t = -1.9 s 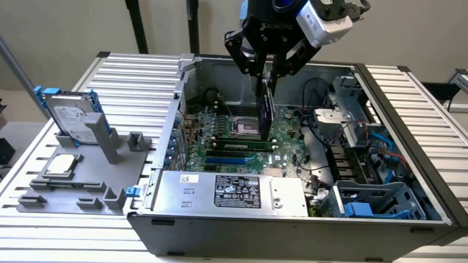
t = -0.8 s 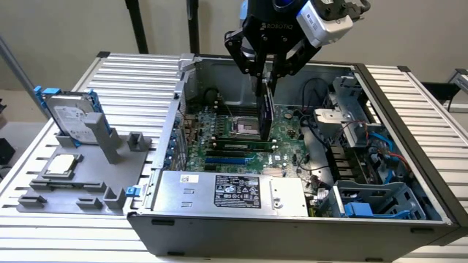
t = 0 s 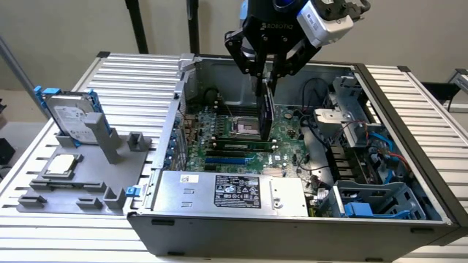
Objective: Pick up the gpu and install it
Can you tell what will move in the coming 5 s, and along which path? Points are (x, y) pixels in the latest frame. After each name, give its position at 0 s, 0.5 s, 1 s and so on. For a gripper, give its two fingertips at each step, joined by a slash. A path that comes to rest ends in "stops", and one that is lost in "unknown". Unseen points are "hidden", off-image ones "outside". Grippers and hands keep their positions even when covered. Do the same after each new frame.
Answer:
black graphics card: (264, 103) (264, 104) (263, 105) (263, 106) (263, 108) (262, 109) (261, 111) (261, 113) (260, 114) stops
gripper: (269, 93)/(259, 93) (269, 93)/(259, 93) (268, 94)/(259, 95) (268, 96)/(258, 98) (267, 98)/(258, 101) (267, 101)/(258, 104) (266, 103)/(258, 107) (265, 105)/(258, 109) (264, 107)/(258, 112) (263, 109)/(258, 114) (262, 111)/(257, 117)

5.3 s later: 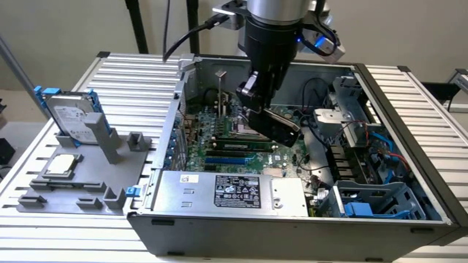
black graphics card: (257, 118) (257, 120) (256, 121) (255, 123) (254, 124) (253, 127) (252, 129) (251, 132) (243, 135) (234, 137) (231, 139)
gripper: (262, 113)/(257, 118) (261, 115)/(257, 120) (260, 116)/(257, 122) (259, 118)/(257, 124) (258, 119)/(257, 125) (257, 121)/(257, 127) (256, 124)/(256, 130) (254, 126)/(255, 132) (245, 127)/(245, 134) (235, 130)/(235, 137) (232, 134)/(232, 141)

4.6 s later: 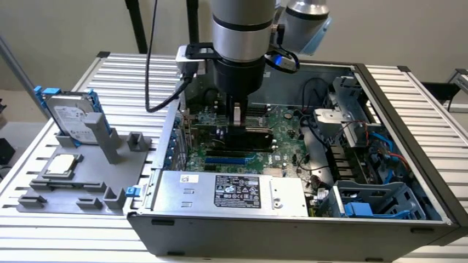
black graphics card: (232, 138) (231, 139) (230, 140) (230, 142) (228, 142) (226, 143) (225, 144) stops
gripper: (233, 131)/(234, 138) (232, 134)/(232, 141) (231, 136)/(231, 142) (231, 136)/(231, 143) (230, 136)/(230, 143) (229, 137)/(228, 144) (227, 139)/(227, 146) (227, 140)/(226, 146) stops

